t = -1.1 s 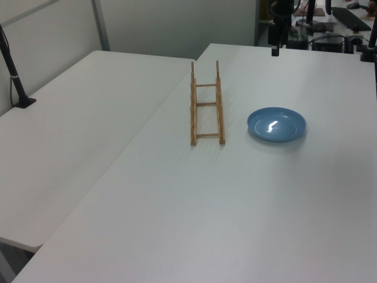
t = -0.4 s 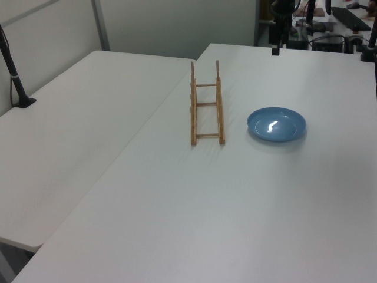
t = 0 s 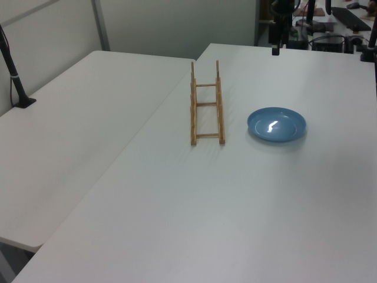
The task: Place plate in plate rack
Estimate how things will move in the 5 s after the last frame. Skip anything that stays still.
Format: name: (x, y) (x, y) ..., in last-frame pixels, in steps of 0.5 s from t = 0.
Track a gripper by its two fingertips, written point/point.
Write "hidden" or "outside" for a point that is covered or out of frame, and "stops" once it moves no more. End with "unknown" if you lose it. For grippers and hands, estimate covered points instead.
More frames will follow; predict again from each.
blue plate: (277, 124) (277, 124) (277, 124) (277, 124) (277, 124) (276, 125) (272, 120) (268, 96) (259, 61) (225, 56) (212, 66)
gripper: (285, 44)/(276, 55) (281, 57)/(275, 66) (281, 80)/(278, 86) (275, 98)/(274, 104) (276, 107)/(275, 111) (275, 112)/(275, 115) (272, 113)/(272, 113) (272, 78)/(272, 79) (262, 37)/(263, 38) (233, 28)/(233, 29) (220, 38)/(220, 39)

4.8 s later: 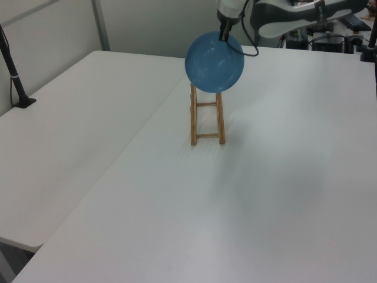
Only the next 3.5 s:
blue plate: (214, 62) (209, 71) (205, 81) (206, 89) (210, 96) stops
gripper: (224, 34)/(223, 36) (219, 43)/(218, 44) (214, 55)/(214, 56) (214, 62)/(213, 63) (215, 58)/(212, 76) (216, 61)/(208, 83) (239, 51)/(226, 63) (276, 58)/(270, 67)

